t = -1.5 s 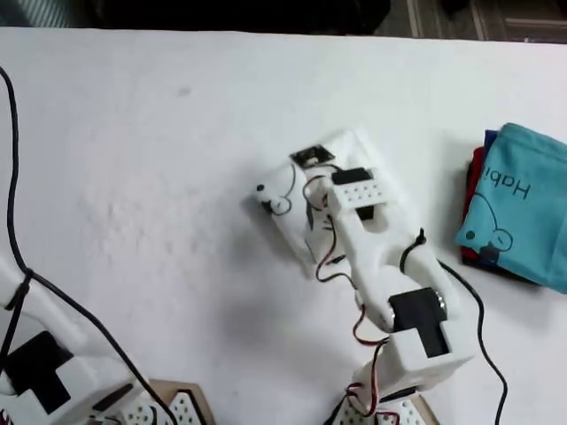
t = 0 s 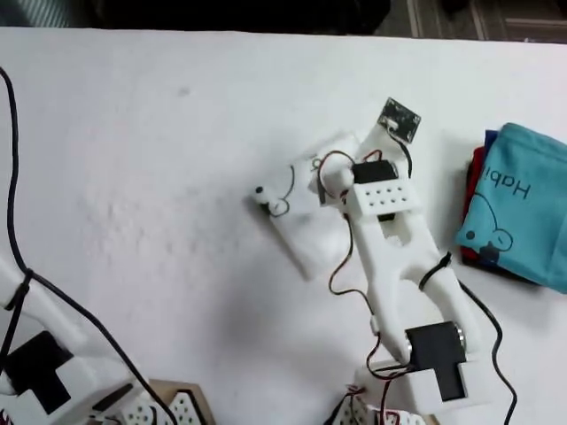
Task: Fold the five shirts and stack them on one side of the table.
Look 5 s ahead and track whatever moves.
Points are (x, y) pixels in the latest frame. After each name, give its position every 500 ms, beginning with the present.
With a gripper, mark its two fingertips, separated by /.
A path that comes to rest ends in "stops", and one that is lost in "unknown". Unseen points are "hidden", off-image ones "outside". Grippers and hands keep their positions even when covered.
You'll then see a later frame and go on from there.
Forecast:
folded white printed shirt: (333, 204) (335, 201) (337, 198) (389, 184) (467, 168) (508, 177) (521, 183) (529, 188) (534, 190) stops
right gripper: (363, 211)/(333, 191) (363, 207)/(342, 193) (363, 204)/(350, 196) (410, 194)/(400, 190) (483, 183)/(473, 183) (532, 193)/(522, 192) (553, 201)/(543, 198) (563, 205)/(555, 201) outside outside outside

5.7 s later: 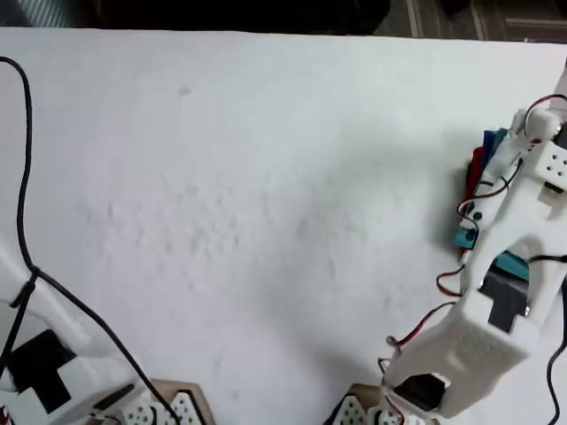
left gripper: outside outside outside outside outside outside outside outside (117, 270)/(103, 270) (135, 281)/(123, 279) (149, 295)/(139, 292)
right gripper: (554, 160)/(540, 153) (549, 149)/(534, 141) (549, 144)/(536, 137) (551, 146)/(537, 139) (546, 142)/(532, 135) (536, 133)/(521, 127) (520, 138)/(505, 132) (481, 195)/(466, 193) (441, 252)/(428, 253) (393, 286)/(382, 289) (372, 298)/(361, 302)

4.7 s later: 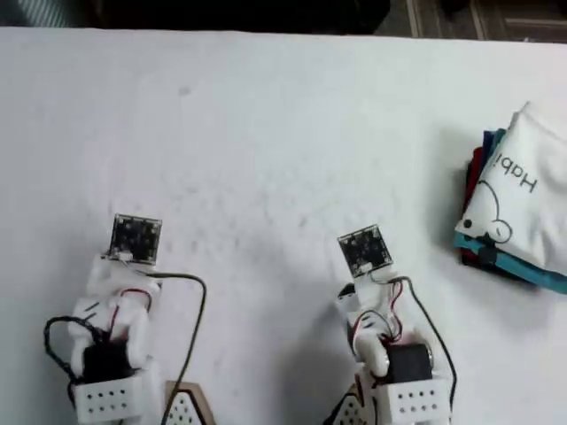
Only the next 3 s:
left gripper: (147, 288)/(136, 285) (151, 299)/(140, 297) (151, 302)/(141, 299) stops

